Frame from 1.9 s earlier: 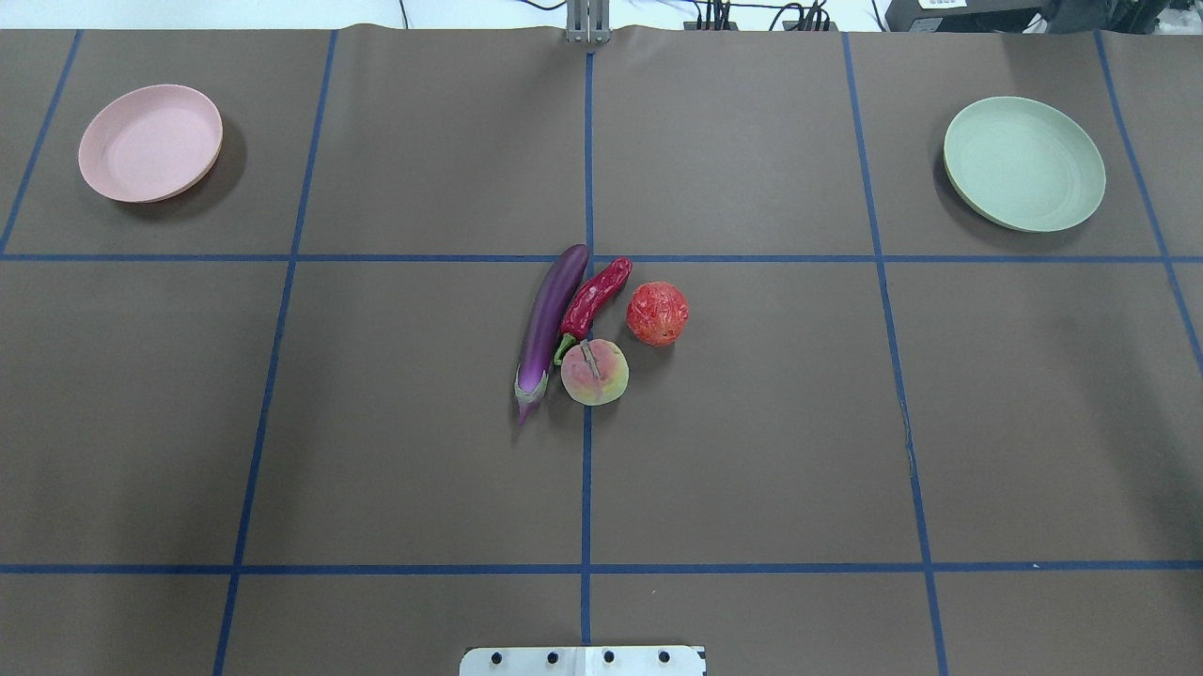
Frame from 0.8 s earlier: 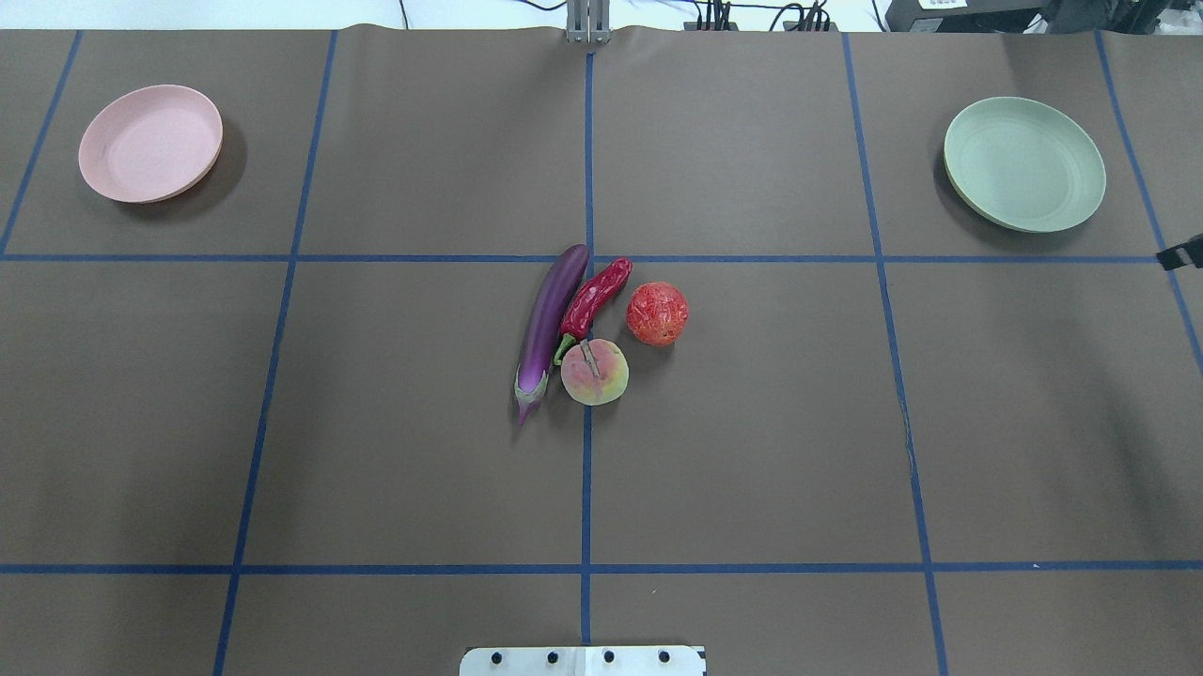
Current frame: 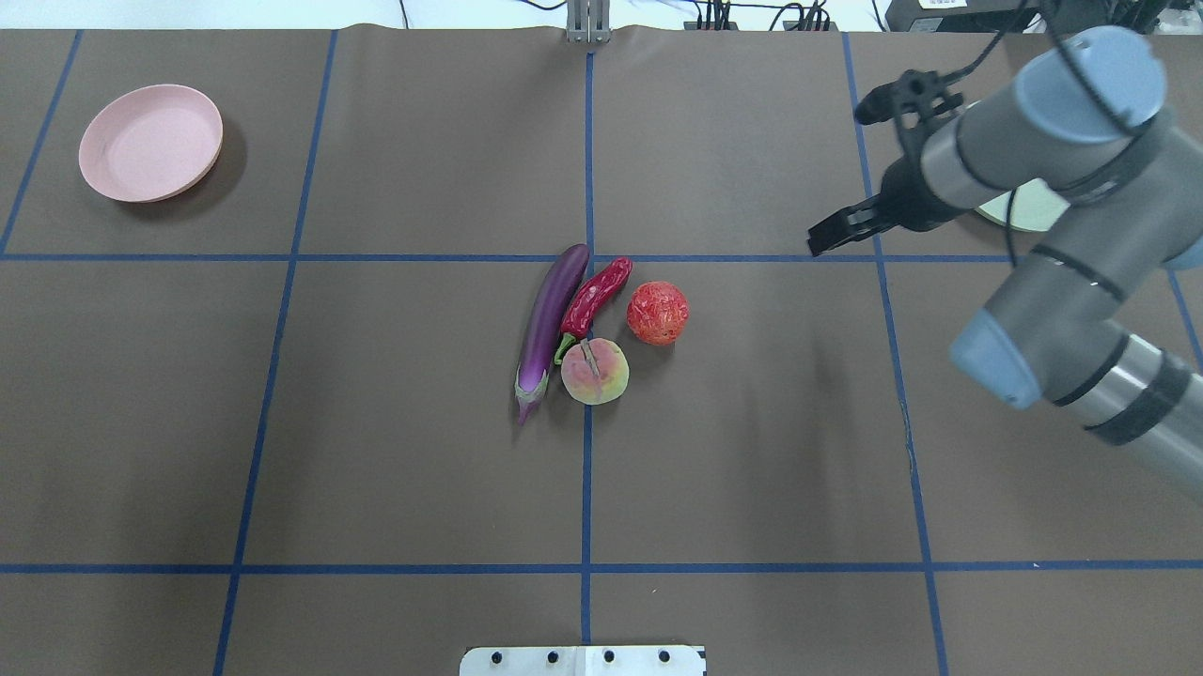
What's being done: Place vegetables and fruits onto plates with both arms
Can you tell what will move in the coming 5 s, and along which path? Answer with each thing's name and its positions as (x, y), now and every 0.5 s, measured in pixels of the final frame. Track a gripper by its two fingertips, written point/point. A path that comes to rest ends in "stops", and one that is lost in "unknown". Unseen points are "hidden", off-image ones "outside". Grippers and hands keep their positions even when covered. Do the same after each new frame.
red pomegranate: (658, 314) (658, 314) (658, 314) (654, 315) (652, 314) (656, 310) (678, 273) (817, 197) (978, 181) (1035, 194) (1029, 197)
robot's right gripper: (820, 249)/(879, 227) (684, 289)/(750, 273) (633, 304)/(700, 289) (614, 310)/(680, 294) (618, 320)/(683, 303) (623, 327)/(680, 312) (645, 283)/(702, 271) (791, 199)/(843, 180) (968, 186)/(1011, 163) (1015, 210)/(1056, 184) (951, 172)/(1006, 155)

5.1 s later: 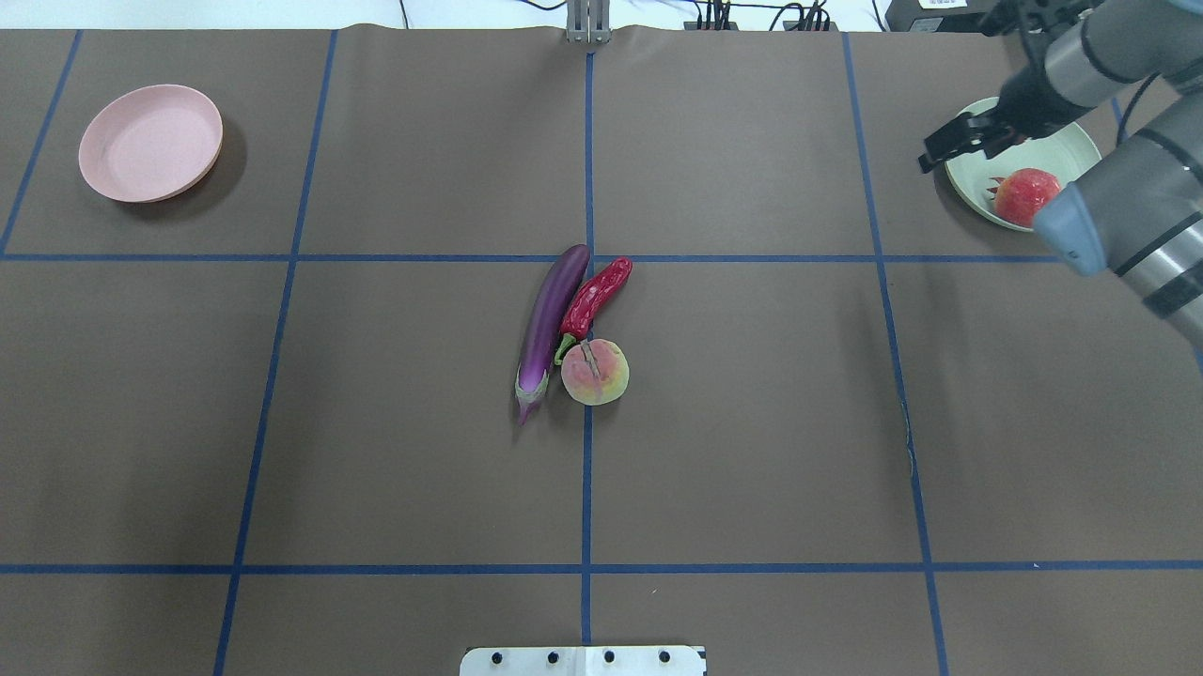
pink-yellow peach: (594, 372) (594, 372) (594, 372) (594, 372) (594, 372) (594, 372) (595, 369) (614, 340) (731, 245) (892, 156) (977, 143)
robot's right gripper: (918, 173)/(975, 160) (710, 240)/(778, 235) (590, 326)/(663, 316) (569, 365)/(641, 352) (560, 383)/(631, 367) (555, 383)/(624, 368) (560, 384)/(622, 370) (571, 358)/(632, 346) (688, 249)/(748, 234) (858, 165)/(909, 147) (955, 152)/(1005, 136)

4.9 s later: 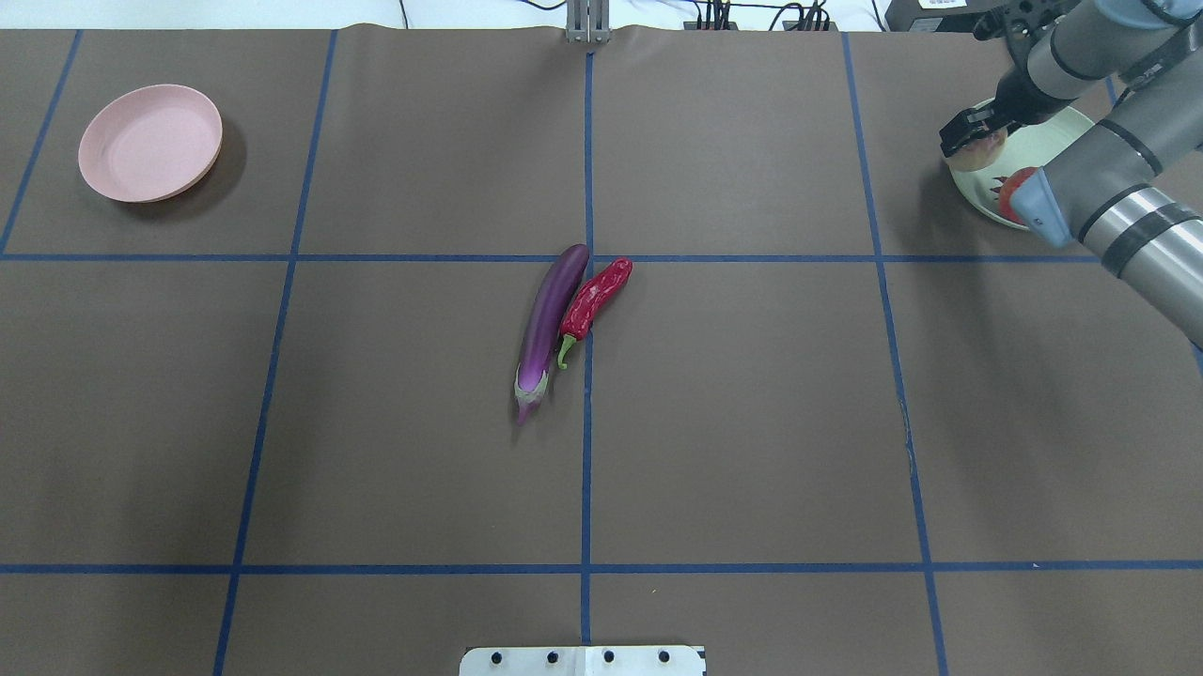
robot's left gripper: outside outside outside outside outside (25, 173)/(86, 190) (267, 236)/(334, 245) (437, 337)/(506, 343) (502, 363)/(563, 369) (508, 365)/(557, 370) (510, 368)/(554, 373)
robot's right gripper: (940, 154)/(990, 137) (980, 143)/(1035, 128) (1076, 134)/(1137, 129) (1201, 186)/outside outside stops

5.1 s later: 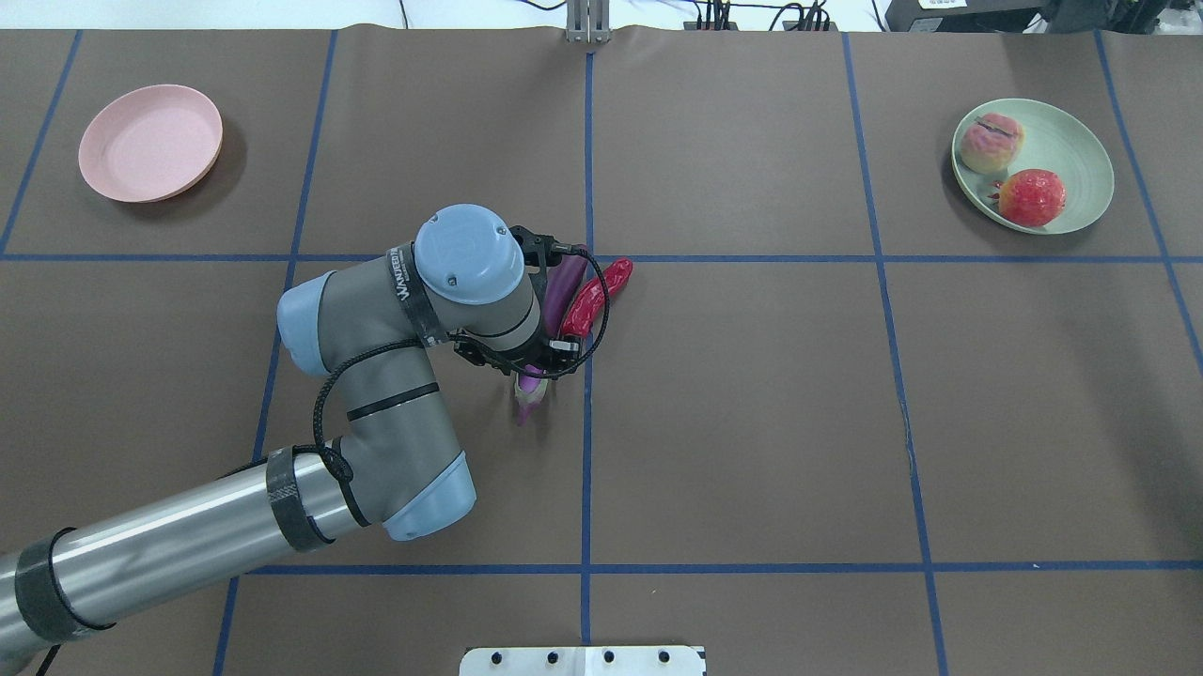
purple eggplant: (547, 327) (547, 327) (544, 320) (501, 232) (355, 177) (208, 122) (116, 91) (125, 105) (133, 118) stops
robot's left gripper: (510, 369)/(554, 374) (511, 375)/(552, 379) (519, 382)/(547, 384) (476, 290)/(503, 290) (298, 153)/(324, 156) (111, 109)/(135, 117) (64, 131)/(96, 143) (76, 107)/(141, 127) (246, 137)/(313, 138) (468, 232)/(536, 226) (560, 315)/(626, 312)

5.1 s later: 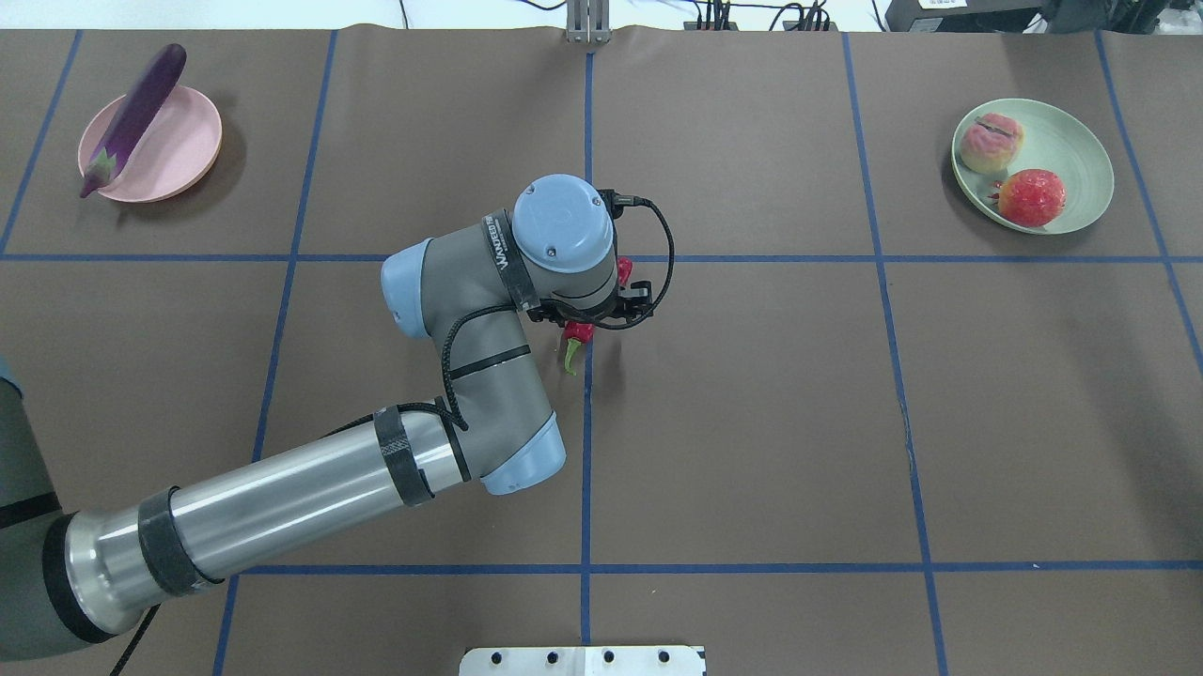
red chili pepper: (594, 306) (601, 313) (586, 301) (465, 221) (344, 141) (195, 131) (157, 139) (164, 149) stops
robot's left gripper: (562, 319)/(626, 318) (563, 330)/(615, 329) (575, 331)/(611, 331) (550, 275)/(579, 274) (342, 161)/(369, 165) (129, 121)/(157, 133) (81, 115)/(134, 137) outside/(66, 135) outside outside outside

